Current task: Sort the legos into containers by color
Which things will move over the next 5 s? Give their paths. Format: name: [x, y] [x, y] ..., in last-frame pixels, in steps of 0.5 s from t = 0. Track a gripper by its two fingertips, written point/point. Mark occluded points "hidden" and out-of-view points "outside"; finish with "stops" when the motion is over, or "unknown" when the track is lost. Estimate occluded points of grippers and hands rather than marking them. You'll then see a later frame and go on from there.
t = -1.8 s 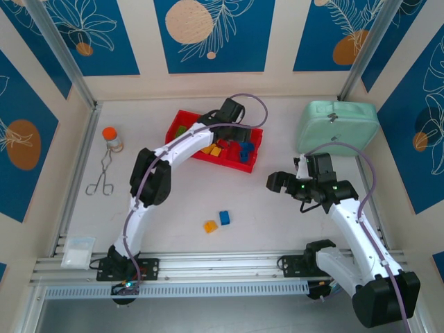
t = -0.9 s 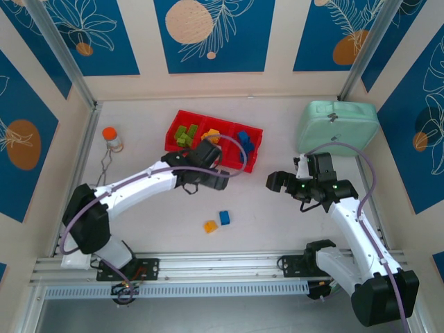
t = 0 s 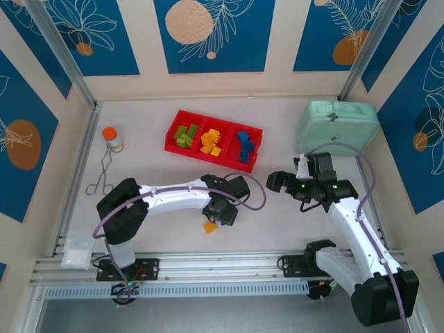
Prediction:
blue lego brick: [224, 218] hidden hidden hidden hidden hidden hidden [236, 153] stops
robot's left gripper: [214, 213]/[228, 219] [220, 219]/[234, 225] [220, 219]/[230, 224] [225, 204]/[231, 207] [228, 146]/[235, 147] [230, 129]/[236, 130] [232, 131]/[239, 133] [226, 131]/[248, 136] [211, 143]/[234, 149] [196, 204]/[215, 219] [205, 217]/[218, 231]

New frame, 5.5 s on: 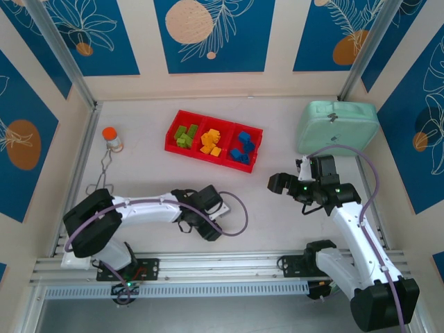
robot's left gripper: [209, 226]/[216, 235] [210, 224]/[217, 232] [210, 224]/[215, 230] [204, 203]/[211, 209] [205, 147]/[211, 149] [211, 138]/[219, 140] [195, 141]/[217, 145] [155, 154]/[180, 157] [122, 172]/[148, 169] [114, 172]/[138, 167] [127, 160]/[151, 159]
robot's right gripper: [271, 185]/[291, 192] [271, 185]/[292, 192] [271, 185]/[292, 192] [273, 184]/[293, 191] [274, 182]/[295, 190] [274, 181]/[294, 189] [274, 181]/[293, 190] [281, 176]/[303, 179] [280, 165]/[303, 164] [280, 157]/[302, 156] [280, 156]/[302, 155]

